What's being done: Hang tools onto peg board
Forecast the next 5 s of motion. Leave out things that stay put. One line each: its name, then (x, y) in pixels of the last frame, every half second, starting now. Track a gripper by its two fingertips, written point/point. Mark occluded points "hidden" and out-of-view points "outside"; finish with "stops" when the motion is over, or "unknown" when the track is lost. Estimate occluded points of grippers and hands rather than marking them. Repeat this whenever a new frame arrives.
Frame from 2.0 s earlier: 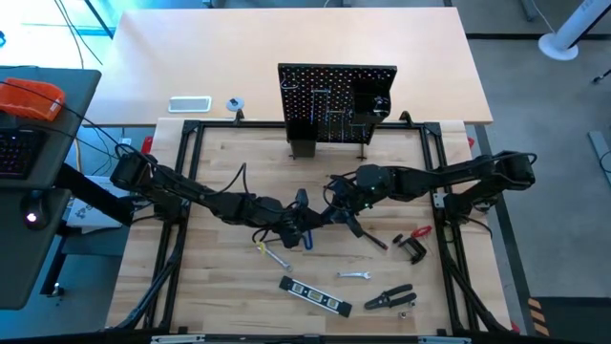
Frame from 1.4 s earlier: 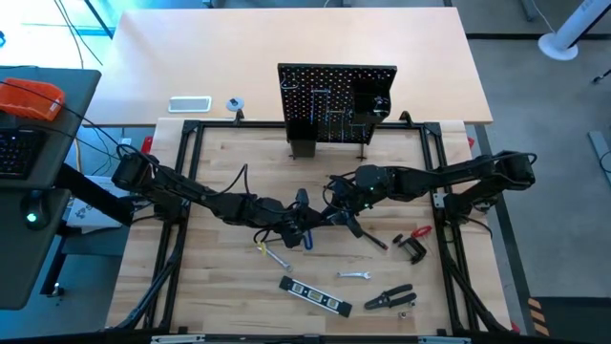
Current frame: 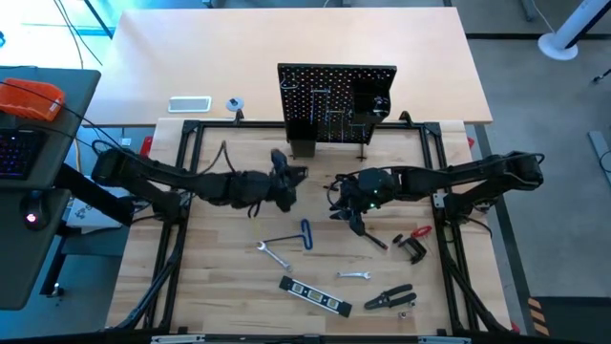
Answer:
robot's left gripper: (307, 168)/(307, 172) (299, 134)/(300, 138) (297, 125)/(298, 129) (298, 123)/(301, 131) (300, 120)/(303, 131) (291, 130)/(293, 142) (293, 160)/(294, 172) (293, 171)/(292, 184) (292, 172)/(292, 185) stops
robot's right gripper: (330, 218)/(330, 211) (331, 216)/(332, 209) (333, 210)/(334, 203) (334, 208)/(335, 201) (343, 200)/(345, 193) (347, 189)/(350, 183) (340, 185)/(342, 179) (333, 184)/(335, 178) (327, 183)/(331, 174) (319, 180)/(323, 170) (318, 179)/(322, 171)

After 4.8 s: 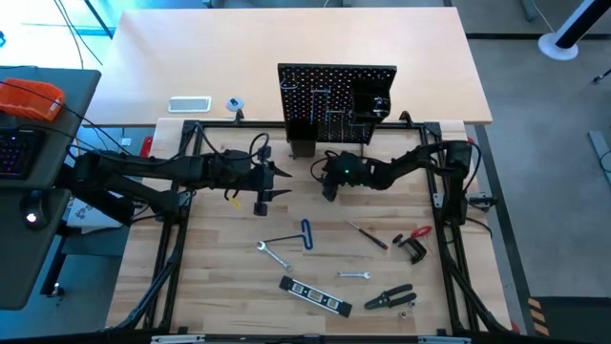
robot's left gripper: (292, 176)/(291, 189) (292, 177)/(291, 189) (293, 175)/(293, 188) (295, 177)/(294, 189) (297, 178)/(295, 190) (299, 182)/(297, 194) (299, 184)/(296, 195) (302, 188)/(300, 196) (302, 189)/(301, 193) (303, 183)/(302, 187) (300, 157)/(300, 160)
robot's right gripper: (317, 180)/(321, 170) (319, 180)/(321, 176) (320, 186)/(321, 181) (319, 190)/(320, 184) (312, 194)/(313, 187) (296, 200)/(296, 193) (294, 198)/(295, 192) (292, 196)/(293, 190) (293, 195)/(293, 190) (295, 192)/(296, 184) (308, 174)/(312, 164)

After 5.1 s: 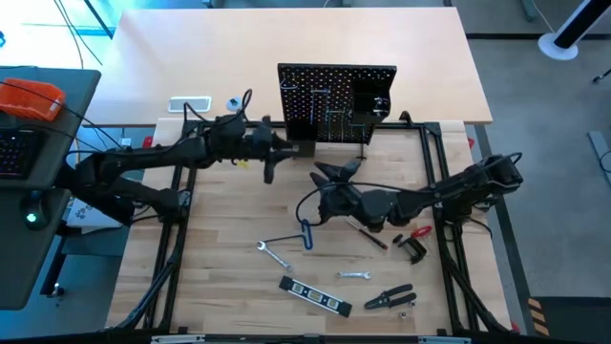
robot's left gripper: (299, 147)/(299, 151) (306, 129)/(307, 132) (301, 119)/(302, 123) (302, 120)/(305, 128) (299, 126)/(301, 136) (279, 170)/(276, 180) (270, 214)/(267, 223) (274, 221)/(271, 230) (284, 225)/(281, 234) (290, 227)/(287, 236) (291, 223)/(288, 232)
robot's right gripper: (311, 173)/(315, 164) (318, 176)/(322, 167) (318, 173)/(323, 164) (319, 172)/(324, 163) (333, 186)/(336, 174) (347, 223)/(347, 210) (348, 245)/(347, 234) (376, 274)/(376, 263) (399, 292)/(399, 282) (413, 300)/(414, 290) (413, 310)/(414, 301)

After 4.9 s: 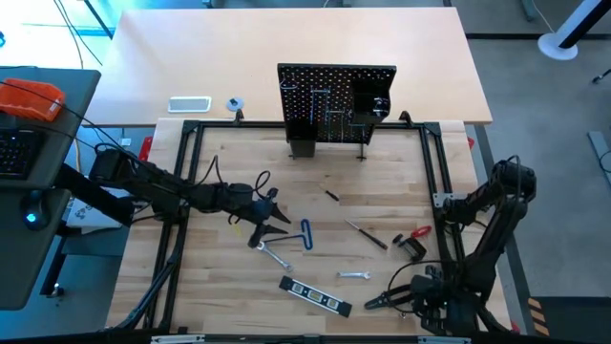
robot's left gripper: (291, 224)/(288, 233) (291, 223)/(288, 232) (292, 222)/(289, 232) (293, 221)/(290, 231) (297, 215)/(294, 225) (310, 210)/(305, 218) (313, 216)/(305, 222) (315, 219)/(307, 224) (316, 222)/(310, 226) (316, 218)/(313, 220) (314, 209)/(311, 212)
robot's right gripper: (413, 310)/(414, 301) (411, 306)/(413, 297) (412, 303)/(412, 300) (412, 296)/(412, 292) (367, 256)/(368, 253) (322, 238)/(322, 235) (311, 230)/(310, 226) (308, 226)/(307, 223) (307, 222)/(307, 219) (311, 220)/(309, 214) (316, 209)/(316, 202)

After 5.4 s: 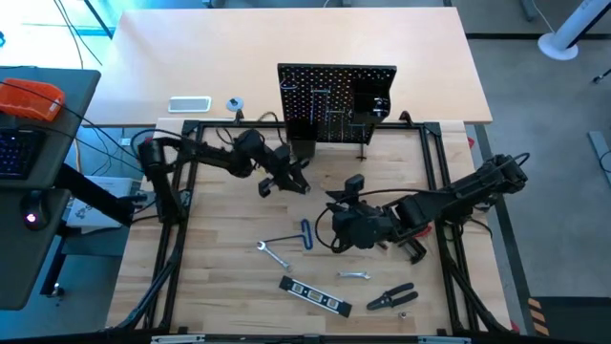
robot's left gripper: (309, 189)/(307, 191) (303, 140)/(302, 143) (302, 127)/(302, 130) (301, 127)/(302, 132) (302, 126)/(304, 135) (308, 139)/(309, 149) (311, 160)/(311, 171) (313, 163)/(312, 174) stops
robot's right gripper: (327, 203)/(327, 193) (334, 203)/(334, 193) (334, 205)/(335, 195) (342, 211)/(343, 201) (355, 227)/(356, 216) (377, 265)/(377, 254) (394, 303)/(395, 292) (399, 316)/(401, 306) stops

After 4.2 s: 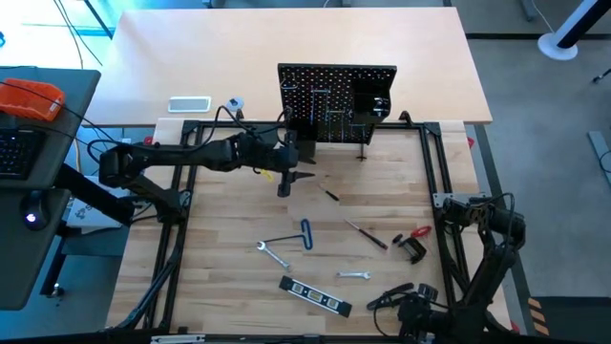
silver metal nut: hidden hidden hidden hidden hidden hidden (349, 209) (343, 203) (337, 203) stops
robot's left gripper: (316, 164)/(315, 174) (316, 165)/(315, 176) (316, 166)/(315, 176) (316, 166)/(315, 176) (316, 169)/(315, 180) (317, 177)/(315, 187) (324, 188)/(320, 197) (337, 189)/(335, 197) stops
robot's right gripper: (402, 319)/(405, 310) (401, 317)/(404, 309) (402, 315)/(404, 309) (400, 313)/(401, 309) (389, 299)/(390, 296) (370, 258)/(371, 255) (356, 223)/(357, 220) (345, 204)/(345, 202) (339, 206)/(339, 204) (335, 204)/(335, 202) (340, 200)/(340, 197)

